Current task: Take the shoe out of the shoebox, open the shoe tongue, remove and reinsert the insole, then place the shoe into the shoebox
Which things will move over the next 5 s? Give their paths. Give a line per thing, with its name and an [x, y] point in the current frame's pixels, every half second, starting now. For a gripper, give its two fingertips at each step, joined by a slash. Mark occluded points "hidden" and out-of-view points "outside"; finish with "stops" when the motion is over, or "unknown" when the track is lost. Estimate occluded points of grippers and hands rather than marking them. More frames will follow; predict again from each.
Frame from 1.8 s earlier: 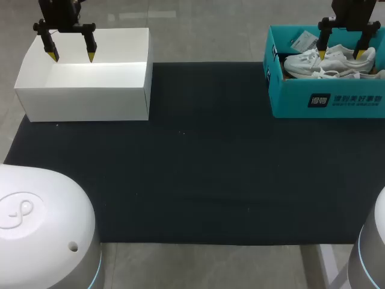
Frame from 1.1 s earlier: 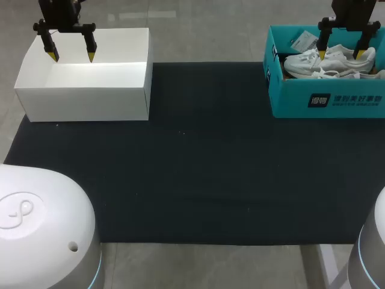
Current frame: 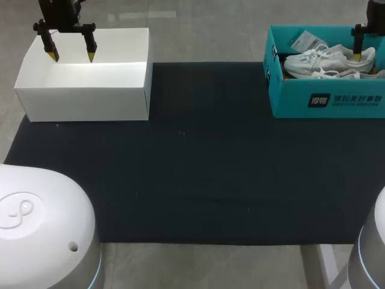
white sneaker: [339, 85] [339, 85] [339, 85] [339, 85] [340, 83] [344, 75] [351, 59] [356, 37] [357, 33] [356, 33] [352, 34]
robot's right gripper: [360, 61]/outside [370, 67]/outside [368, 79]/outside [365, 89]/outside [378, 91]/[384, 91] outside outside outside outside stops

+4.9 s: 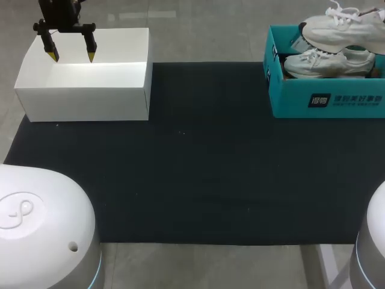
white sneaker: [356, 33] [338, 42] [312, 55] [277, 77] [249, 101] [238, 128] [227, 155] [229, 165] stops
robot's right gripper: outside outside [363, 56]/[367, 56] [328, 77]/[332, 77] [302, 102]/[306, 102] [280, 127]/[284, 128] [281, 154]/[284, 154] [280, 168]/[283, 169] [267, 156]/[290, 159] [271, 137]/[304, 134] [283, 135]/[309, 124]

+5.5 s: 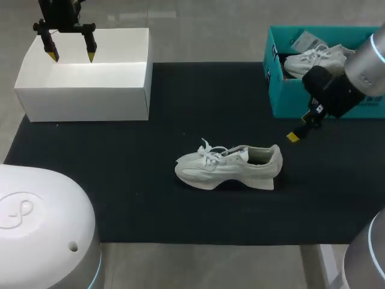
robot's left gripper: [59, 61]/[90, 61] [59, 61]/[90, 61] [59, 61]/[90, 61] [59, 61]/[90, 61] [59, 61]/[90, 61] [59, 61]/[90, 61] [59, 61]/[90, 61] [59, 61]/[90, 61] [59, 61]/[90, 61] [60, 61]/[90, 61] [82, 75]/[115, 72]
robot's right gripper: [292, 140]/[304, 124] [304, 151]/[302, 127] [301, 147]/[300, 124] [298, 169]/[297, 144] [286, 177]/[283, 153] [268, 181]/[265, 158] [263, 183]/[261, 163] stops

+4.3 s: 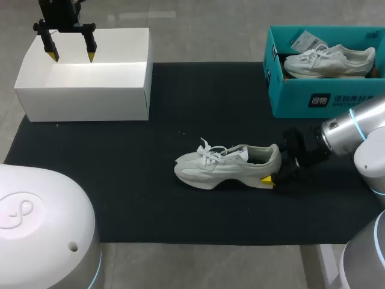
robot's left gripper: [59, 61]/[90, 61] [68, 69]/[100, 67] [101, 88]/[135, 85] [133, 118]/[168, 119] [153, 129]/[186, 129] [161, 137]/[194, 132] [183, 150]/[216, 148] [206, 148]/[238, 148] [220, 149]/[251, 152] [221, 150]/[239, 152] [223, 148]/[223, 148]

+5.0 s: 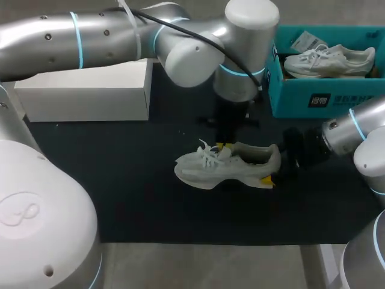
robot's left gripper: [223, 148]/[223, 148] [197, 149]/[198, 149] [182, 154]/[182, 154] [177, 153]/[190, 151] [169, 145]/[200, 138] [166, 135]/[197, 125] [163, 129]/[195, 118] [163, 126]/[196, 118] [184, 118]/[219, 119] [202, 118]/[231, 131] [212, 115]/[227, 138]

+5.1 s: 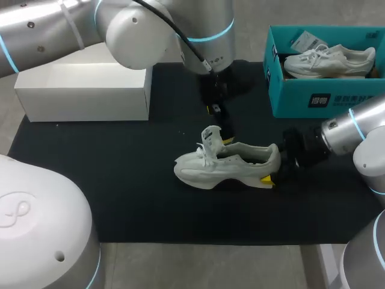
robot's left gripper: [214, 115]/[227, 140] [223, 114]/[220, 140] [227, 111]/[224, 136] [233, 121]/[232, 131] [235, 125]/[235, 125] [249, 143]/[249, 143] [251, 159]/[251, 159] [249, 159]/[249, 159] [251, 160]/[251, 160] [249, 168]/[249, 168] [246, 174]/[246, 174]

